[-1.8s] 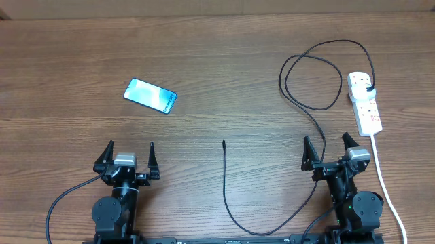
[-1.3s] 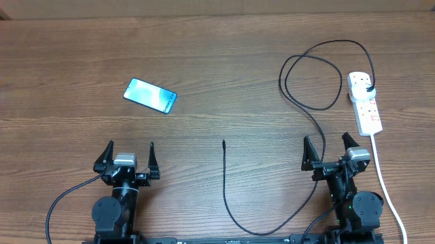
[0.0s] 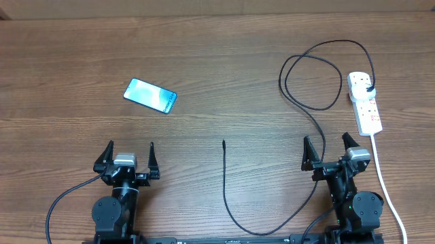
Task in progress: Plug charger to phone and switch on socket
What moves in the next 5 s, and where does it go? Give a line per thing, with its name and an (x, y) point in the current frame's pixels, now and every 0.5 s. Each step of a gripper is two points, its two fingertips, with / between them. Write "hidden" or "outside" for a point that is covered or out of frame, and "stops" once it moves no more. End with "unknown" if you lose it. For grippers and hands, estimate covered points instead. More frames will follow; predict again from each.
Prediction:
robot's left gripper: (114, 142)/(151, 144) (114, 142)/(151, 144) (114, 142)/(151, 144) (114, 142)/(151, 144) (114, 142)/(151, 144) (109, 144)/(147, 144) (94, 135)/(137, 134) (96, 107)/(138, 103) (126, 110)/(160, 107) (124, 110)/(153, 91) (110, 99)/(138, 75)

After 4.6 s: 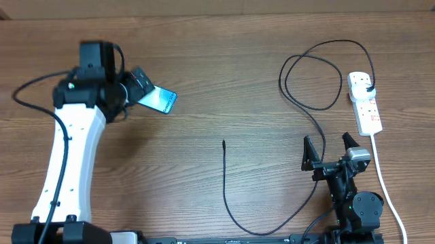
robot's left gripper: (118, 106)/(146, 84) (110, 99)/(137, 74) (111, 105)/(133, 76) (122, 100)/(144, 74) (127, 101)/(146, 76) (133, 99)/(150, 74) (137, 102)/(154, 79) (137, 102)/(154, 79) (141, 106)/(157, 83) (147, 107)/(163, 85) (148, 107)/(163, 85)

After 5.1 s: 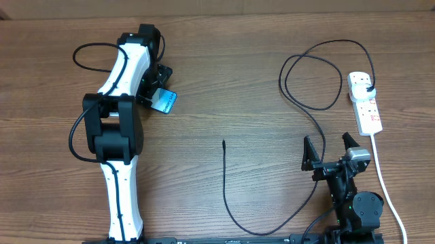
smartphone with blue screen: (150, 96) (150, 96) (150, 96) (150, 96) (150, 96) (150, 96) (151, 94) (153, 88) (154, 84) stops
robot's left gripper: (148, 107)/(162, 84) (145, 106)/(160, 84) (145, 108)/(160, 86) (146, 109)/(160, 86) (146, 110)/(161, 88) (146, 111)/(161, 89) (147, 107)/(162, 84) (149, 96)/(164, 73) (149, 97)/(166, 74) (146, 102)/(165, 82) (146, 102)/(164, 82)

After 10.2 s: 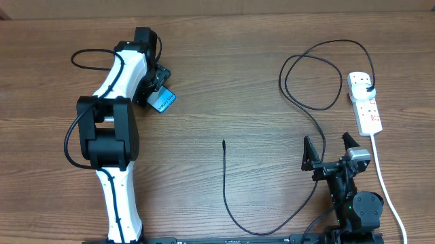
smartphone with blue screen: (150, 88) (150, 89) (149, 89) (149, 90) (152, 90) (154, 89) (157, 89) (156, 85) (166, 79) (184, 66) (203, 60)
robot's left gripper: (145, 105)/(161, 84) (145, 105)/(160, 85) (145, 105)/(160, 86) (146, 104)/(159, 87) (146, 103)/(159, 87) (146, 103)/(160, 87) (153, 100)/(167, 84) (152, 97)/(166, 81) (163, 90)/(177, 73) (185, 74)/(197, 56) (204, 68)/(210, 45)

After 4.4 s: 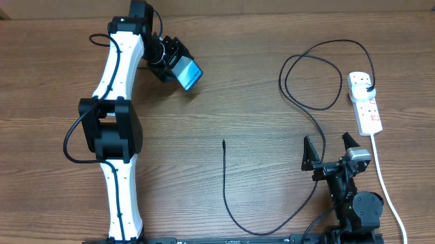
smartphone with blue screen: (181, 67) (199, 61) (209, 55) (211, 53) (211, 52) (211, 52) (211, 53) (213, 54) stops
robot's left gripper: (180, 75)/(193, 57) (201, 69)/(209, 47) (209, 64)/(212, 38) (211, 62)/(212, 35) stops

